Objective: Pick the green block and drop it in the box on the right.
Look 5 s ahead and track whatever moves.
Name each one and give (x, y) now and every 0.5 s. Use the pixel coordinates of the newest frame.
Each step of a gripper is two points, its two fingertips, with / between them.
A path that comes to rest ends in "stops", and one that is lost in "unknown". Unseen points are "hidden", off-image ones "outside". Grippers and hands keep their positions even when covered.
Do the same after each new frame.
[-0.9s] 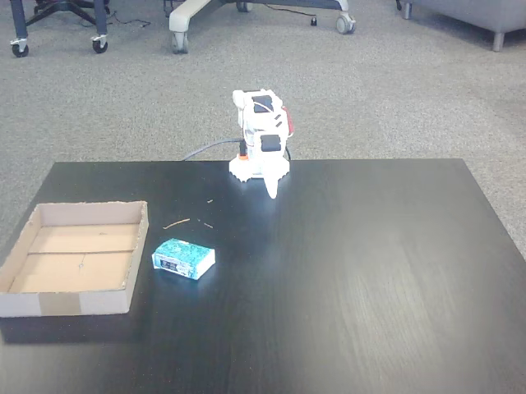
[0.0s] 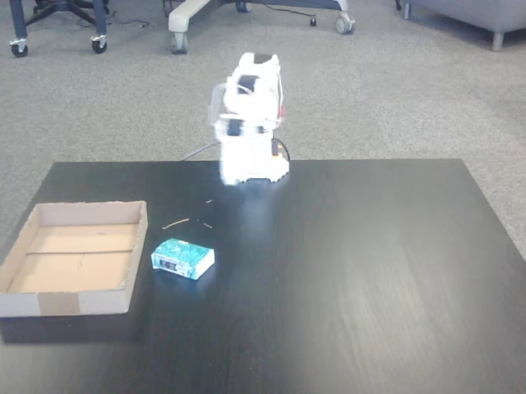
teal-green tissue pack block: (183, 259) (183, 259) (183, 259) (184, 244) (158, 205) (88, 211) (84, 234) (83, 239) stops
white robot gripper: (228, 184)/(232, 182) (155, 209)/(193, 222) (145, 251)/(187, 243) (160, 245)/(187, 235) (143, 205)/(161, 200) (100, 199)/(121, 197) (236, 180)/(239, 177) (266, 194)/(266, 192) (267, 199)/(266, 196) stops

